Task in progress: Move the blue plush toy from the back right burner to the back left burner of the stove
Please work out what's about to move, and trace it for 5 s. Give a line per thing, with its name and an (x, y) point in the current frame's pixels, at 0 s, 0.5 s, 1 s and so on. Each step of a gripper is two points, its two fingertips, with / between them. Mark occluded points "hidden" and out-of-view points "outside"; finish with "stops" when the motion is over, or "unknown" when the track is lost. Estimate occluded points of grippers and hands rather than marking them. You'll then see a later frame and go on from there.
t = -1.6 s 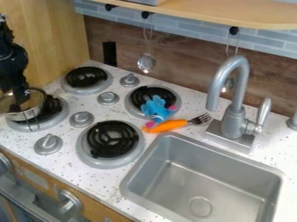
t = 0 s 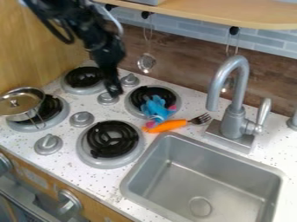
blue plush toy: (158, 110) (158, 110) (158, 110) (158, 111) (159, 112) (154, 101) (132, 87) (91, 80) (69, 85) (67, 88) (74, 85)
fork with orange handle: (175, 124) (175, 124) (175, 124) (175, 124) (175, 124) (171, 122) stops
black robot gripper: (117, 96)/(111, 94) (159, 112)/(151, 106) (173, 117)/(165, 109) (170, 119)/(163, 111) (167, 126)/(163, 117) (162, 113)/(159, 105) (142, 98)/(139, 91) (104, 90)/(99, 84) (82, 92)/(77, 86) (81, 97)/(74, 88) (85, 95)/(76, 85)

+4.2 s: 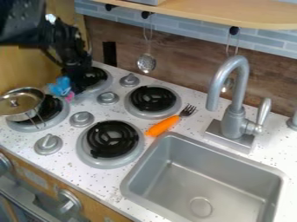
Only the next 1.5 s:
blue plush toy: (67, 88) (66, 89) (82, 81) (82, 83)
black robot gripper: (79, 94)/(74, 87) (83, 99)/(73, 89) (85, 89)/(79, 81) (82, 85)/(76, 80)

